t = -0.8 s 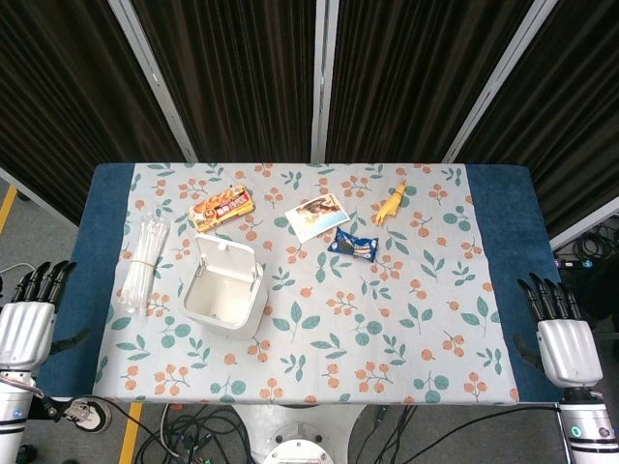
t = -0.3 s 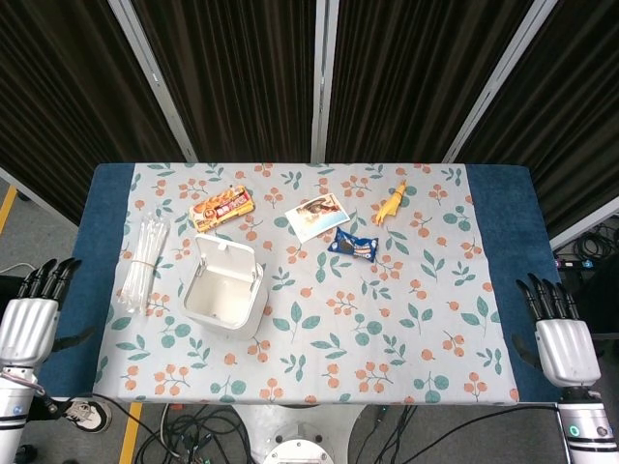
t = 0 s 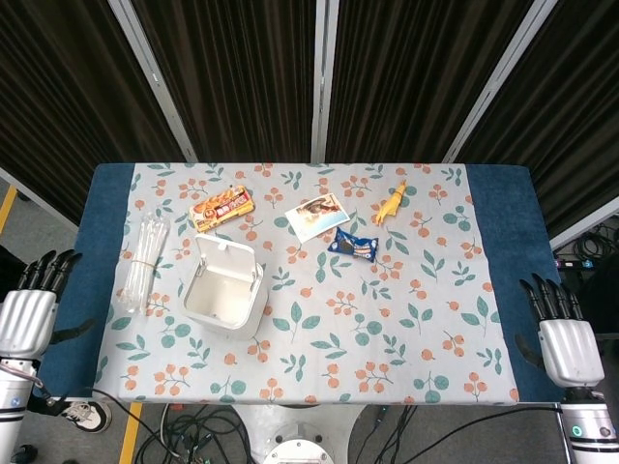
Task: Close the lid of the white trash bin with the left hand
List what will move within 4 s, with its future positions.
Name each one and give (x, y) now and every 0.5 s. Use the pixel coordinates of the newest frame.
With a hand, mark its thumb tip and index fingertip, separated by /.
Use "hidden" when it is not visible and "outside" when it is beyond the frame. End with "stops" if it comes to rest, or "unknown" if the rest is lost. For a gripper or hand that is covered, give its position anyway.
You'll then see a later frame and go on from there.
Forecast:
white trash bin lid: (226, 258) (226, 258) (226, 258) (226, 258) (226, 261) (225, 270) (225, 283) (224, 288) (224, 290)
left robot hand: (94, 320)/(82, 254) (128, 266)/(117, 195) (183, 270)/(193, 211) (213, 281)/(225, 227) (224, 295)/(234, 242) (222, 318)/(232, 265) (218, 338)/(229, 284) (219, 346)/(229, 293) (221, 350)/(230, 298)

